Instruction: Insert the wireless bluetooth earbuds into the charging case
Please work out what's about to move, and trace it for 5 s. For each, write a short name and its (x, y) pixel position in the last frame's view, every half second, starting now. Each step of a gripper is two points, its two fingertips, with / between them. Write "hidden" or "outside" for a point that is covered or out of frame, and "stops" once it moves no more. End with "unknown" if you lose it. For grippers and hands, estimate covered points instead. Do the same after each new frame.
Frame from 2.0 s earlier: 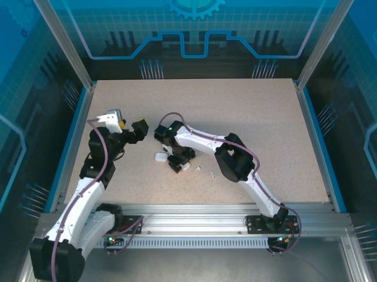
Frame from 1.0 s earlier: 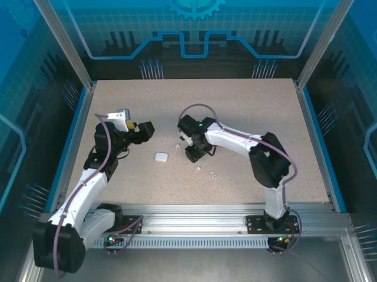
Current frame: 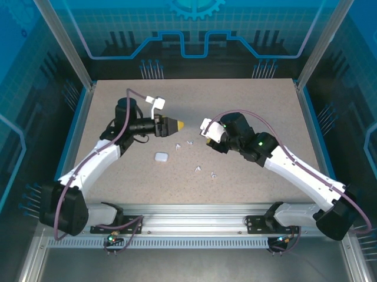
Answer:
white charging case: (204, 133) (204, 133) (204, 132) (203, 132) (205, 129) (204, 127) (203, 126) (203, 125) (202, 124) (202, 123) (193, 123)
robot's left gripper: (177, 123)/(183, 125) (198, 129)/(202, 131) (206, 133)/(209, 135) (207, 134)/(208, 134) (205, 130)/(207, 131) (201, 128)/(202, 131) (200, 125)/(201, 129) (199, 125)/(200, 129) (199, 125)/(200, 129) (200, 126)/(200, 130) (194, 127)/(195, 131)
robot's right gripper: (210, 139)/(215, 130) (210, 138)/(214, 129) (209, 137)/(213, 128) (208, 137)/(213, 128) (206, 142)/(217, 121) (214, 134)/(230, 115) (206, 134)/(217, 111) (204, 126)/(216, 104) (205, 124)/(217, 102) (206, 116)/(219, 96) (217, 118)/(234, 98)

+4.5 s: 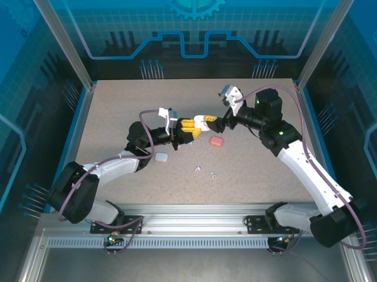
white charging case: (202, 123) (193, 123) (184, 123) (177, 124) (178, 124) (178, 125) (178, 125) (178, 125) (181, 126) (185, 126) (188, 126)
robot's left gripper: (200, 126)/(200, 130) (193, 127)/(195, 131) (178, 124)/(179, 128) (174, 127)/(175, 132) (174, 128)/(176, 132) (174, 129)/(176, 133) (174, 129)/(176, 133) (174, 129)/(176, 133) (174, 129)/(176, 133) (176, 129)/(178, 133) (185, 129)/(186, 133)
robot's right gripper: (206, 116)/(219, 96) (217, 118)/(235, 99) (222, 155)/(236, 153) (198, 164)/(207, 161) (195, 166)/(201, 164) (196, 168)/(201, 166) (197, 169)/(201, 167) (197, 169)/(201, 168) (198, 169)/(201, 168) (207, 151)/(210, 150) (220, 124)/(223, 121)

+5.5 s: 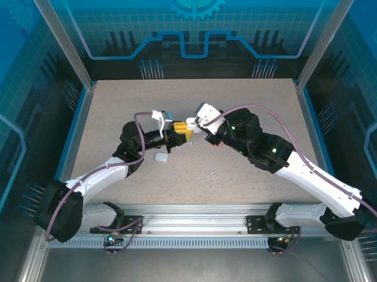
white charging case: (194, 125) hidden hidden (192, 126) (191, 124) (188, 122) (183, 121) stops
white earbud: hidden hidden hidden hidden (194, 123) (192, 123) (187, 122) stops
robot's left gripper: (191, 128)/(192, 131) (191, 128)/(192, 131) (190, 128)/(192, 131) (190, 128)/(192, 132) (189, 127)/(190, 131) (180, 125)/(182, 129) stops
robot's right gripper: (201, 119)/(204, 115) (192, 121)/(194, 117) (190, 124)/(192, 119) (188, 127)/(192, 119) (198, 120)/(215, 101) (219, 138)/(240, 129) (205, 178)/(220, 174) (194, 180)/(207, 177) (199, 182)/(212, 179) (205, 180)/(218, 176) (210, 176)/(223, 172)

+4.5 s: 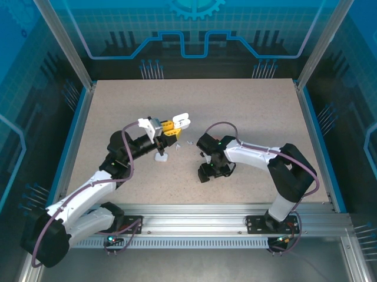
white charging case: (181, 121) (181, 121) (181, 121) (180, 121) (180, 121) (181, 121) (183, 121) (188, 123) (191, 124) (191, 125) hidden
white earbud: (186, 122) (185, 122) (185, 122) (185, 122) (185, 122) (185, 122) (187, 122) (193, 124) (196, 125) hidden hidden
robot's left gripper: (178, 125)/(180, 129) (177, 126)/(180, 130) (177, 125)/(179, 129) (177, 125)/(179, 129) (177, 126)/(179, 130) (177, 126)/(179, 130) (179, 126)/(181, 130) (185, 126)/(187, 130) (188, 128)/(190, 132) stops
robot's right gripper: (205, 180)/(218, 176) (210, 176)/(223, 172) (215, 172)/(223, 172) (215, 173)/(221, 173) (216, 174)/(221, 173) (218, 173)/(221, 173) (224, 153)/(226, 152) (221, 120)/(224, 117) (204, 120)/(205, 116) (202, 124)/(203, 121) (200, 124)/(201, 121)

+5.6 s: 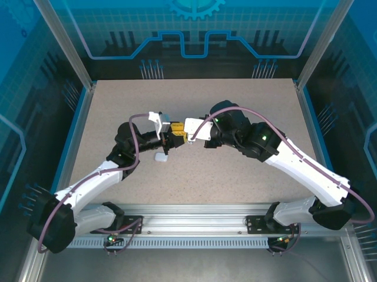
robot's right gripper: (199, 128)/(199, 125) (197, 130)/(198, 124) (196, 134)/(199, 116) (207, 137)/(216, 111) (195, 143)/(199, 120) (197, 143)/(200, 123) (198, 142)/(201, 122) (201, 141)/(206, 117) (202, 134)/(211, 110) (200, 128)/(209, 105) (198, 125)/(208, 104)

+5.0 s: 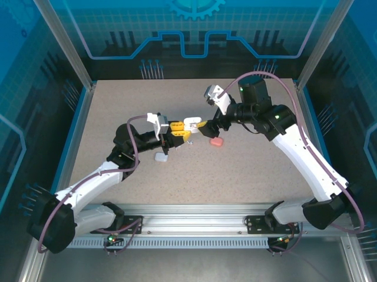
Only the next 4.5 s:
white charging case: (192, 125) (193, 125) (192, 125) (192, 125) (192, 126) (193, 127) (193, 129) (193, 131) stops
robot's left gripper: (188, 128)/(190, 132) (189, 128)/(190, 132) (189, 128)/(190, 132) (188, 128)/(190, 132) (189, 129)/(190, 133) (188, 129)/(190, 133) (189, 129)/(190, 133) (189, 130)/(190, 135) (189, 132)/(190, 137) (177, 119)/(187, 141)
robot's right gripper: (198, 125)/(208, 104) (199, 125)/(210, 104) (198, 125)/(207, 106) (194, 133)/(198, 117) (195, 132)/(197, 120) (196, 132)/(198, 119) (206, 138)/(209, 116) (197, 142)/(196, 127) (196, 137)/(196, 131) (200, 139)/(201, 135)

